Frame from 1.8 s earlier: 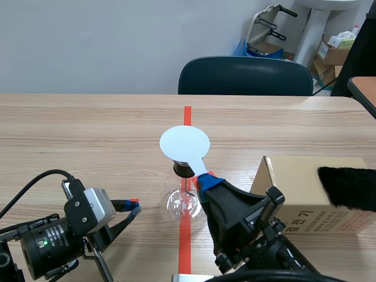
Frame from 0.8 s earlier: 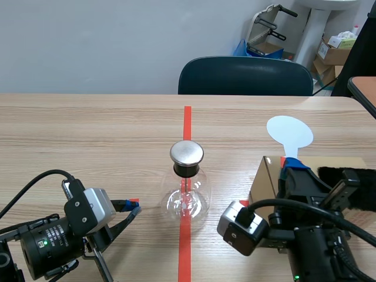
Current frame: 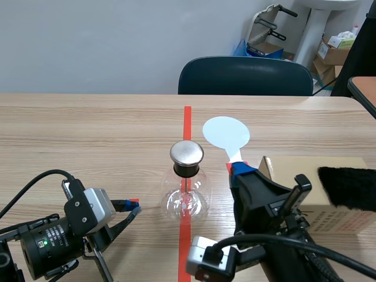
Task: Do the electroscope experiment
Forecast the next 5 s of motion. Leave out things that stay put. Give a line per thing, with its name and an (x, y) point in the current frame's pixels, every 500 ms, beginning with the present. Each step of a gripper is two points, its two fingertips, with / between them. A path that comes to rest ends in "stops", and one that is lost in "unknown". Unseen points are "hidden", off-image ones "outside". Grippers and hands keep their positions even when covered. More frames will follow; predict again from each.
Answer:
white round paddle with red tape: (229, 142) (215, 145) (201, 149) (203, 148) (240, 141) (274, 139) (278, 139) (281, 139) (281, 139) (281, 139) (284, 142)
robot's right gripper: (236, 173)/(236, 173) (210, 184)/(210, 183) (206, 186)/(206, 185) (208, 185)/(208, 184) (248, 171)/(248, 170) (275, 168)/(275, 167) (279, 168)/(280, 167) stops

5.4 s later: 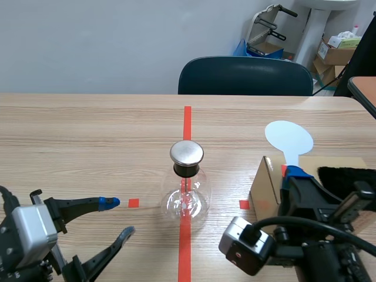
white round paddle with red tape: (290, 146) (327, 173) (304, 193) (301, 204) (303, 204) stops
robot's left gripper: (119, 205)/(131, 225) (105, 243)/outside (92, 224)/(107, 265) (89, 218)/(104, 263) (96, 226)/(109, 275) (96, 227)/(109, 276) (98, 231)/(110, 280) stops
robot's right gripper: (288, 176)/(289, 175) (331, 205)/(332, 204) (311, 224)/(311, 223) (307, 240)/(308, 240) (302, 252)/(320, 222) (299, 258)/(326, 213) stops

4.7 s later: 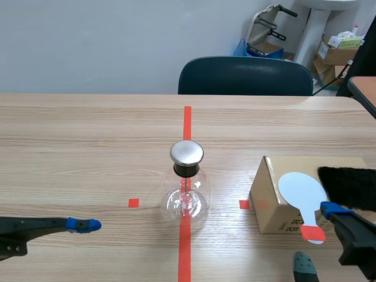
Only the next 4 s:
robot's left gripper: (98, 231)/(110, 280) (98, 231)/(110, 280) (98, 231)/(110, 280) (97, 229)/(110, 277) (63, 171)/(84, 198) (31, 134)/(56, 147) (5, 107)/(37, 118) (5, 152)/(37, 167) outside/(32, 172)
robot's right gripper: (299, 258)/(326, 213) (299, 258)/(326, 213) (299, 258)/(326, 213) (299, 258)/(326, 213) (303, 260)/(339, 216) outside (324, 165)/outside (280, 123)/(355, 74) (244, 126)/(313, 78)

